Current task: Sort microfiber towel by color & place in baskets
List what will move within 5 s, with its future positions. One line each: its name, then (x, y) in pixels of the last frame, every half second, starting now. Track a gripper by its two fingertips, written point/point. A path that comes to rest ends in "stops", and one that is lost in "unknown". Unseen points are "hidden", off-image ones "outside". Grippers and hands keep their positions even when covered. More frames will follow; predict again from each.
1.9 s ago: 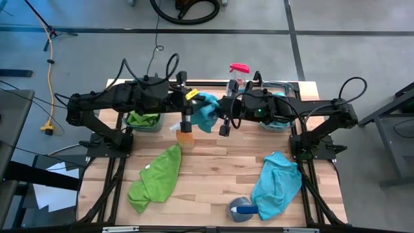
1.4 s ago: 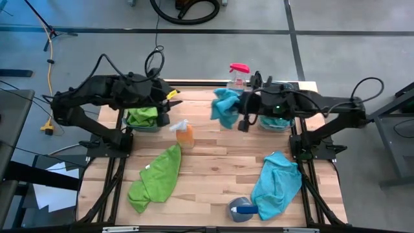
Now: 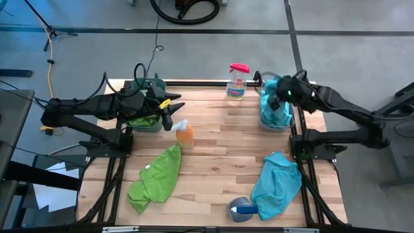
blue microfiber towel: (272, 99) (272, 102) (271, 104) stops
robot's left gripper: (181, 96)/(184, 103) (180, 92)/(183, 98) (180, 90)/(183, 97) (179, 88)/(182, 95) (177, 87)/(181, 93) (177, 87)/(181, 93) (176, 84)/(181, 90) stops
robot's right gripper: (277, 88)/(277, 88) (278, 88)/(278, 88) (275, 109)/(275, 109) (272, 111)/(276, 110) (271, 107)/(280, 104) (270, 95)/(278, 91) (274, 102)/(275, 102) (272, 105)/(272, 105) (272, 91)/(272, 91) (260, 93)/(262, 92) (264, 137)/(268, 132)

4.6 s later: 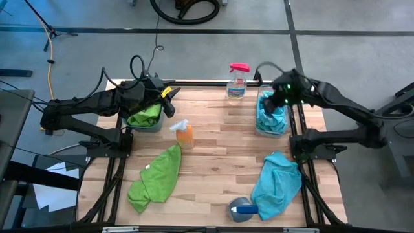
blue microfiber towel: (276, 185) (276, 185) (276, 185) (276, 185) (276, 185) (270, 179) (256, 162) (241, 144) (234, 135) (227, 125) (223, 119)
robot's left gripper: (175, 81)/(180, 87) (175, 81)/(180, 87) (178, 84)/(182, 90) (178, 84)/(182, 90) (178, 84)/(182, 90) (178, 84)/(182, 91) (178, 84)/(181, 91) (178, 83)/(182, 90) (188, 96)/(189, 104) (202, 108)/(202, 116) (200, 102)/(199, 109)
robot's right gripper: (260, 101)/(263, 99) (266, 144)/(271, 138) (275, 169)/(281, 163) (269, 175)/(275, 171) (267, 175)/(273, 171) (271, 172)/(272, 172) (267, 169)/(267, 169) (251, 140)/(251, 140) (240, 114)/(240, 114) (235, 112)/(235, 112) (236, 112)/(236, 112)

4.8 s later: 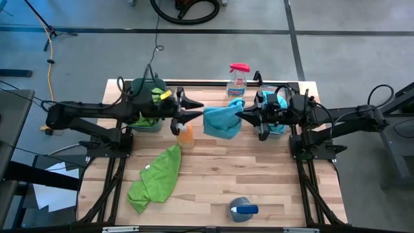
blue microfiber towel: (223, 120) (223, 119) (234, 100) (257, 101) (275, 102) (273, 107) (272, 110) (276, 109) stops
robot's right gripper: (235, 112)/(235, 112) (236, 111)/(236, 111) (245, 90)/(245, 90) (276, 83)/(276, 83) (284, 83)/(284, 83) (266, 112)/(266, 112) (262, 124)/(262, 124) (263, 123)/(265, 123) (263, 120)/(268, 117) (267, 111)/(273, 107) (277, 104)/(284, 102)

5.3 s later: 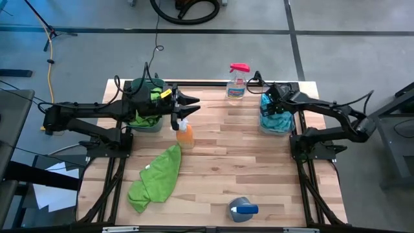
robot's left gripper: (200, 101)/(200, 107) (200, 100)/(200, 105) (200, 99)/(200, 105) (200, 100)/(200, 106) (200, 100)/(200, 106) (200, 100)/(200, 106) (200, 103)/(201, 109) (200, 121)/(199, 127) (184, 161)/(181, 168) (150, 188)/(148, 196) (146, 187)/(142, 193)
robot's right gripper: (270, 110)/(276, 109) (262, 100)/(267, 98) (270, 94)/(276, 91) (270, 99)/(276, 99) (270, 90)/(276, 89) (250, 86)/(254, 84) (227, 110)/(227, 104) (226, 117)/(226, 111) (226, 124)/(226, 118) (228, 129)/(229, 123) (228, 130)/(229, 124)

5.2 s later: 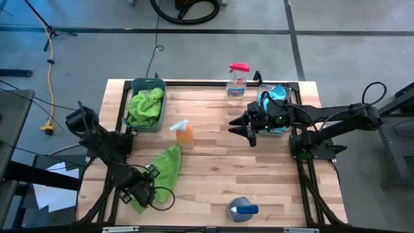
green microfiber towel: (156, 179) (156, 179) (156, 179) (172, 150) (187, 121) (180, 106) (163, 104) (156, 104) (148, 104) stops
robot's left gripper: (147, 184)/(142, 189) (151, 185)/(146, 190) (149, 189)/(149, 189) (163, 184)/(162, 184) (184, 132)/(184, 132) (172, 100)/(172, 100) (145, 88)/(145, 88) (133, 85)/(133, 86) (137, 94)/(137, 94) (139, 92)/(139, 92) (143, 93)/(143, 93)

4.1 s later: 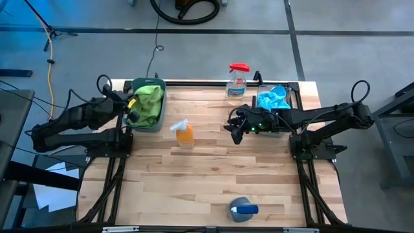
robot's left gripper: (137, 94)/(137, 94) (141, 91)/(141, 91) (142, 95)/(142, 95) (142, 99)/(142, 99) (146, 104)/(146, 104) (148, 110)/(148, 110) (149, 108)/(149, 109) (148, 104)/(149, 111) (147, 99)/(148, 108) (146, 90)/(148, 99) (147, 79)/(152, 89)

